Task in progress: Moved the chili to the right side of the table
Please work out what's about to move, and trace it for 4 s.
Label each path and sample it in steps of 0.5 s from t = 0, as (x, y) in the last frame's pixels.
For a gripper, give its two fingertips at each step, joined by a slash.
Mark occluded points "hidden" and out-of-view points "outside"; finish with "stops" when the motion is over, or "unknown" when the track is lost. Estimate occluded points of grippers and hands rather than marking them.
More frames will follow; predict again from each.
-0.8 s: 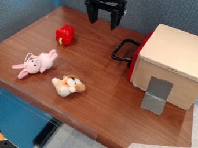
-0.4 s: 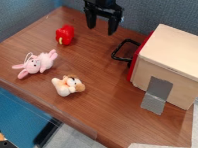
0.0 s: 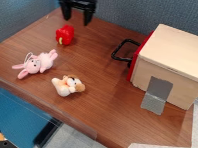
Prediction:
red bell pepper: (65, 35) (65, 35) (63, 35) (70, 28) (97, 23) (109, 33) (109, 38) stops
black robot gripper: (67, 20)/(86, 25) (52, 23)/(72, 28) (51, 35)/(70, 39) (60, 29)/(77, 33) (87, 25)/(104, 29) (99, 34)/(116, 39) (98, 37)/(117, 41) (107, 13)/(126, 18) (101, 14)/(119, 20)

